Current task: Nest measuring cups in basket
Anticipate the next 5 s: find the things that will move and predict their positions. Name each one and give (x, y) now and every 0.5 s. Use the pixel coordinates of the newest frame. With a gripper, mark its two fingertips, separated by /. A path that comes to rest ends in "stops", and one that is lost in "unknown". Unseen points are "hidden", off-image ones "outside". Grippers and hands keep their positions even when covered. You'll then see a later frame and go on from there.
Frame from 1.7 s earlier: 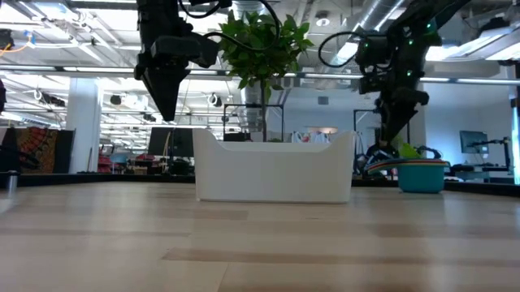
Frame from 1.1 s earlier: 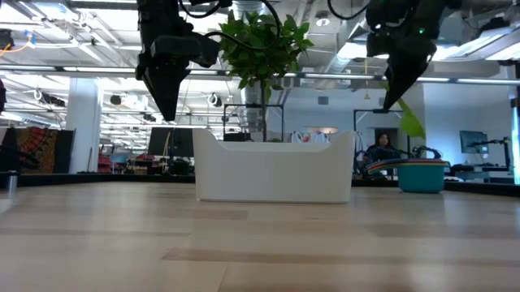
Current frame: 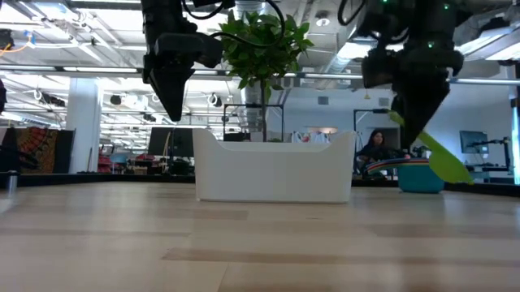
green measuring cup: (441, 158) (425, 174) (409, 191) stops
pink-red measuring cup: hidden hidden hidden hidden hidden hidden hidden hidden (212, 14) (285, 41) (321, 56)
robot's left gripper: (179, 121)/(179, 121) (160, 118)/(160, 117) (51, 133)/(47, 131) outside outside outside outside outside (229, 25)/(229, 25) (281, 54)/(281, 54) (319, 72)/(319, 72)
robot's right gripper: (407, 140)/(403, 145) (404, 154)/(406, 160) (390, 136)/(395, 147) (377, 102)/(384, 120) (375, 102)/(382, 120) (374, 102)/(381, 119) (375, 101)/(382, 119) (366, 59)/(376, 85) (363, 21)/(367, 46) (343, 7)/(345, 18) (332, 44)/(338, 50)

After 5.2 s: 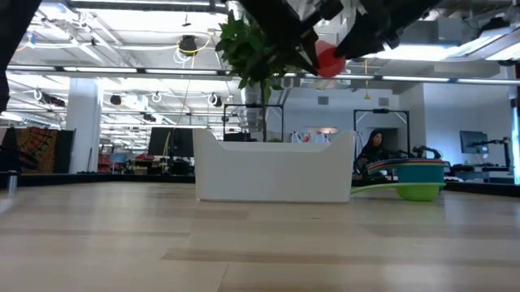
pink-red measuring cup: (326, 59) (331, 65) (340, 86) (365, 105) (390, 123) (414, 142) (437, 144) (458, 137) (479, 135) (495, 137) (483, 131)
teal nested measuring cup stack: (417, 174) (417, 174) (417, 174) (417, 174) (417, 174) (417, 174) (426, 174) (430, 174) (431, 174) (429, 175) (422, 175)
robot's left gripper: (321, 70)/(321, 70) (332, 70)/(332, 70) (346, 63)/(349, 59) (358, 35)/(358, 35) (347, 32)/(347, 32) (340, 43)/(340, 43) (338, 48)/(338, 48) (336, 51)/(336, 51) stops
robot's right gripper: (334, 57)/(342, 60) (340, 65)/(344, 66) (350, 77)/(350, 77) (371, 97)/(371, 97) (402, 120)/(402, 120) (416, 131)/(416, 131) (435, 134)/(435, 134) (450, 124)/(450, 124) (480, 122)/(480, 122) (498, 125)/(498, 125) (499, 121)/(499, 121)

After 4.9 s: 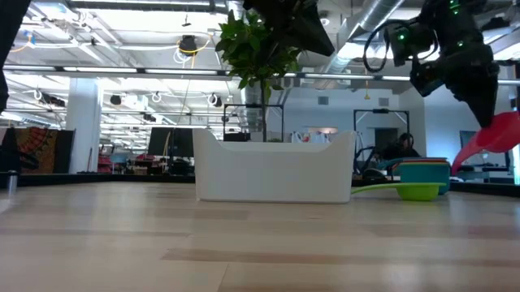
green measuring cup: (409, 191) (409, 191) (409, 191) (409, 191) (409, 191) (409, 191) (409, 191) (409, 191) (410, 191) (396, 147) (413, 135)
pink-red measuring cup: (496, 135) (431, 111) (417, 129) (410, 143) (412, 153) (415, 163) stops
robot's left gripper: (334, 53)/(334, 53) (330, 56)/(330, 56) (322, 65)/(322, 65) (321, 65)/(321, 65) (320, 67)/(320, 67) (318, 70)/(318, 70) (315, 74)/(315, 74) (311, 78)/(311, 78) (305, 82)/(305, 82) stops
robot's right gripper: (494, 124)/(494, 124) (433, 102)/(433, 102) (416, 128)/(416, 128) (414, 130)/(414, 130) (415, 139)/(417, 139) (417, 126)/(424, 129) (402, 127)/(400, 130) (405, 172)/(397, 171) (411, 197)/(405, 195) (404, 153)/(404, 153) (430, 137)/(432, 137)

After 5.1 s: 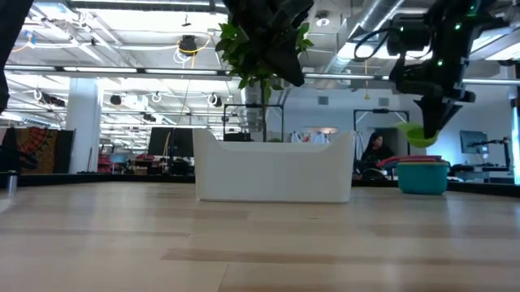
green measuring cup: (418, 135) (418, 155) (418, 159) (418, 159) (417, 159) (410, 158) (401, 157) (401, 157) (401, 157) (396, 156) (395, 156)
pink-red measuring cup: (415, 163) (415, 163) (415, 163) (415, 163) (415, 163) (409, 163) (401, 162) (401, 162) (401, 162) (396, 161) (395, 161)
teal nested measuring cup stack: (421, 176) (421, 176) (421, 176) (421, 176) (420, 176) (412, 176) (403, 177) (403, 177) (403, 177) (398, 177) (396, 176)
robot's left gripper: (303, 84)/(303, 84) (306, 83)/(306, 83) (340, 101)/(340, 101) (380, 140)/(380, 140) (385, 165)/(385, 165) (374, 167)/(374, 167) (370, 162)/(370, 162) (352, 141)/(352, 141) (351, 150)/(351, 150) (332, 142)/(332, 142) (302, 85)/(302, 85)
robot's right gripper: (428, 138)/(429, 138) (428, 147)/(433, 146) (419, 146)/(429, 145) (431, 162)/(440, 161) (431, 166)/(440, 164) (395, 161)/(400, 162) (407, 150)/(412, 152) (400, 136)/(415, 144) (402, 157)/(419, 169) (401, 167)/(418, 181) (407, 172)/(417, 180)

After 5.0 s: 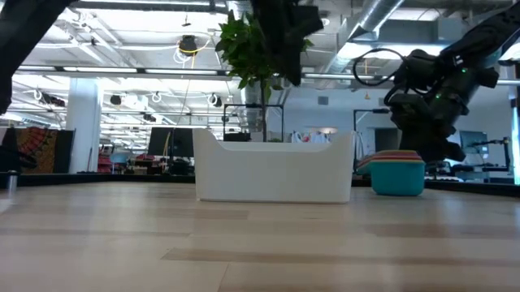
green measuring cup: (395, 156) (404, 127) (413, 97) (349, 80) (292, 76) (275, 117) (274, 140) (278, 145) stops
pink-red measuring cup: (395, 161) (403, 132) (412, 103) (348, 86) (292, 82) (275, 123) (274, 146) (278, 151) stops
teal nested measuring cup stack: (396, 176) (404, 147) (412, 118) (349, 103) (294, 100) (278, 142) (278, 165) (279, 170) stops
robot's left gripper: (302, 85)/(302, 85) (286, 64)/(286, 64) (245, 27)/(245, 27) (203, 18)/(203, 18) (198, 15)/(198, 15) (196, 7)/(196, 7) (198, 1)/(198, 1) outside outside outside (185, 51)/(185, 51)
robot's right gripper: (407, 172)/(417, 180) (410, 172)/(415, 176) (416, 112)/(419, 118) (356, 65)/(358, 73) (302, 87)/(301, 92) (286, 125)/(283, 127) (293, 146)/(288, 149) (285, 131)/(279, 137) (294, 8)/(293, 22) outside (389, 6)/(389, 6)

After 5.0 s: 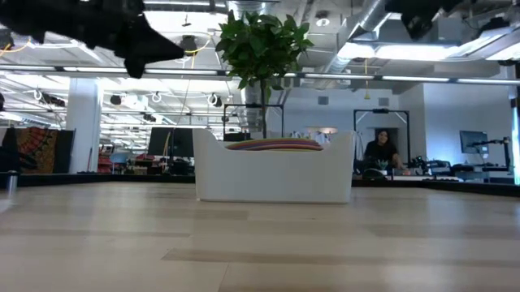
robot's left gripper: (185, 51)/(185, 51) (156, 66)/(156, 66) (145, 73)/(145, 73) (141, 77)/(141, 77) (136, 81)/(136, 81) (132, 95)/(132, 95) (127, 122)/(127, 122) stops
robot's right gripper: (389, 6)/(389, 6) (409, 1)/(408, 2) (412, 15)/(412, 15) (413, 37)/(412, 37) (417, 43)/(417, 43) (414, 57)/(413, 59) (416, 70)/(412, 75) stops

